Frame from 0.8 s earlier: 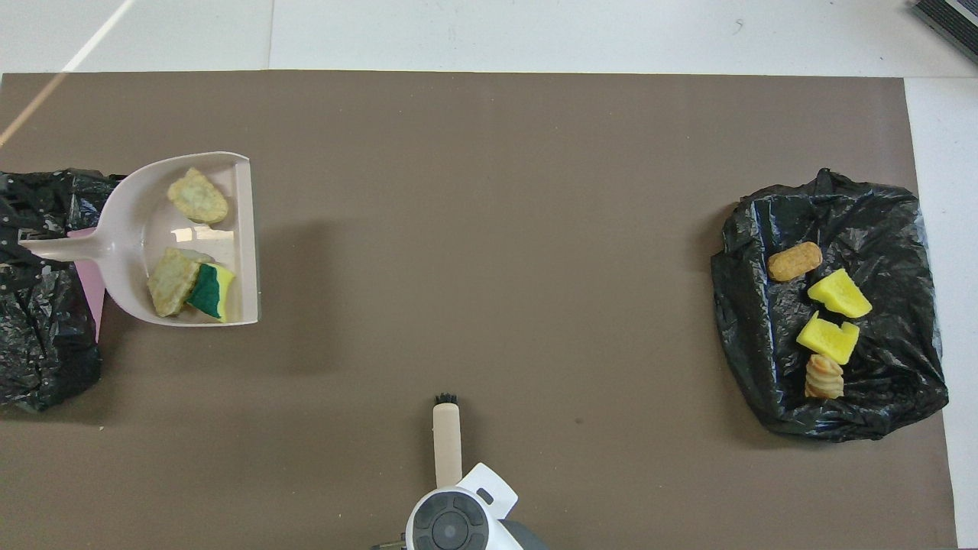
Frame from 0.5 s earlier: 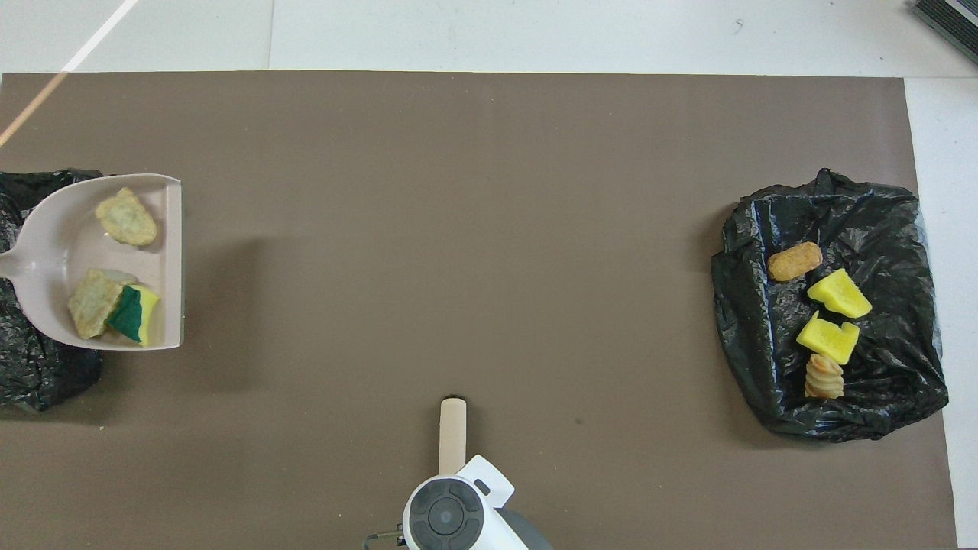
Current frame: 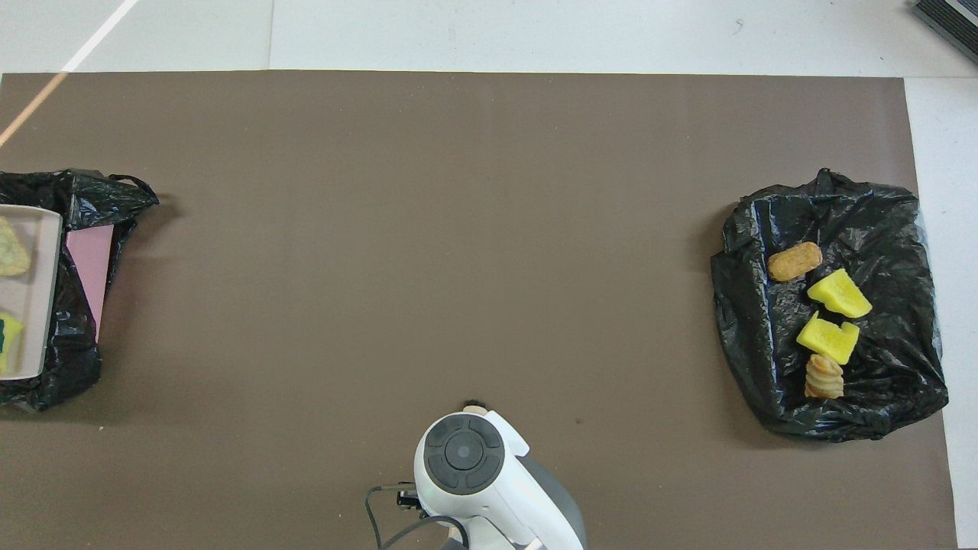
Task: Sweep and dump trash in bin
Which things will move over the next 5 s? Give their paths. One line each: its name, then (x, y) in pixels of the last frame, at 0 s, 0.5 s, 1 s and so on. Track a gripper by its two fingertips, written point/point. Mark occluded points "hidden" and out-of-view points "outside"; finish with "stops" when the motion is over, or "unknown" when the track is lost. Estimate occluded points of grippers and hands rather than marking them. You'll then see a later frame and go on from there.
pale pink dustpan: (18, 290) (8, 270) hidden hidden hidden hidden (27, 269) (122, 255) (238, 242) (343, 233) (425, 225)
green and yellow sponge: (6, 339) (18, 340) (28, 342) (29, 342) (29, 342) (29, 342) (29, 342) (29, 342) hidden hidden (29, 342)
robot's left gripper: outside outside outside outside outside outside outside (7, 320)/outside (187, 323)/(166, 308) (304, 314)/(283, 306) (416, 297)/(395, 292)
robot's right gripper: (479, 504)/(431, 504) (591, 426)/(523, 420) (750, 348)/(666, 333) (859, 288)/(767, 272) (880, 273)/(788, 256) (900, 276)/(811, 253) stops

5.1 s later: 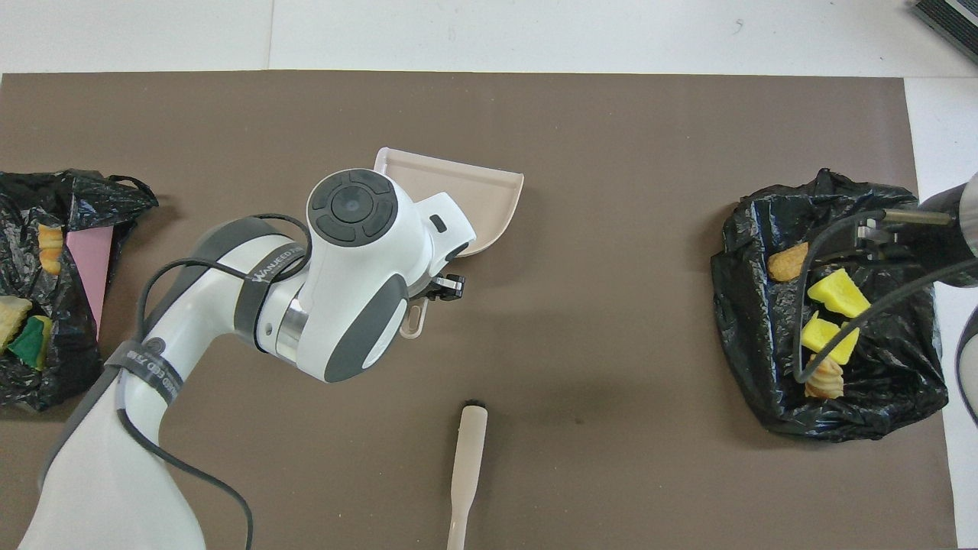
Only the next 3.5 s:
pale pink dustpan: (445, 223) (487, 243) stops
robot's left gripper: (432, 292)/(411, 288) (491, 304)/(467, 302) (437, 249)/(376, 255) (300, 207)/(236, 215) (177, 228)/(105, 228) (129, 250)/(48, 247) (127, 267)/(45, 261) (125, 267)/(43, 260)

